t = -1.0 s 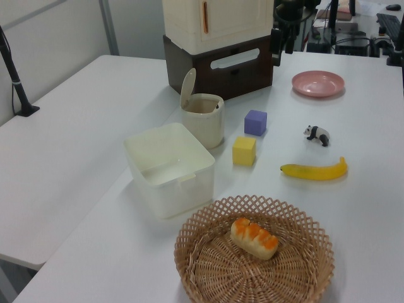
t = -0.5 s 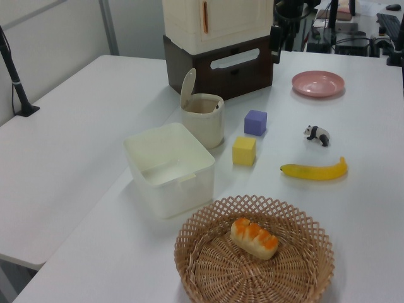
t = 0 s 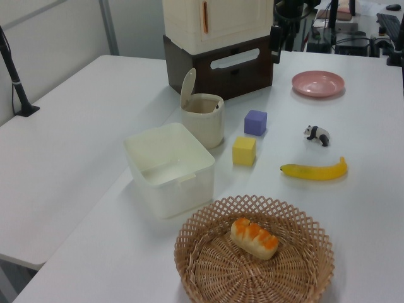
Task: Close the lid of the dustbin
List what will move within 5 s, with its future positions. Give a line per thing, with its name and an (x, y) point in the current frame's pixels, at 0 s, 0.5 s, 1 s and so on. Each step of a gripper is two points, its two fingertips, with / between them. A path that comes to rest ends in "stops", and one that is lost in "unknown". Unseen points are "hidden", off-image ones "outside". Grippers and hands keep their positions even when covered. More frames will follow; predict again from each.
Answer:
cream dustbin lid: (187, 88) (187, 88) (187, 88) (187, 88) (187, 88) (187, 88) (187, 88) (187, 88) (187, 88) (190, 89) (198, 96)
gripper: (288, 52)/(276, 63) (289, 51)/(276, 62) (289, 51)/(276, 62) (289, 51)/(276, 62) (286, 49)/(273, 60) (274, 56)/(265, 63) (230, 48)/(229, 48) (181, 37)/(181, 37) (169, 49)/(169, 49) (181, 81)/(181, 81) (202, 90)/(202, 90)

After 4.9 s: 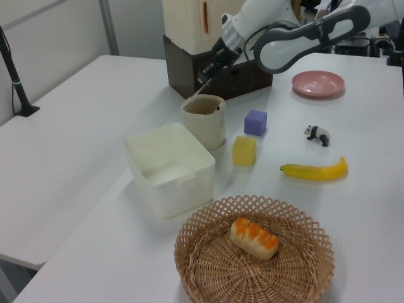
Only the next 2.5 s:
cream dustbin lid: (197, 93) (203, 104) stops
gripper: (198, 87)/(197, 87) (211, 107)/(211, 107) (211, 108)/(211, 108) (231, 86)/(229, 87) (280, 76)/(276, 82) (288, 66)/(280, 78)

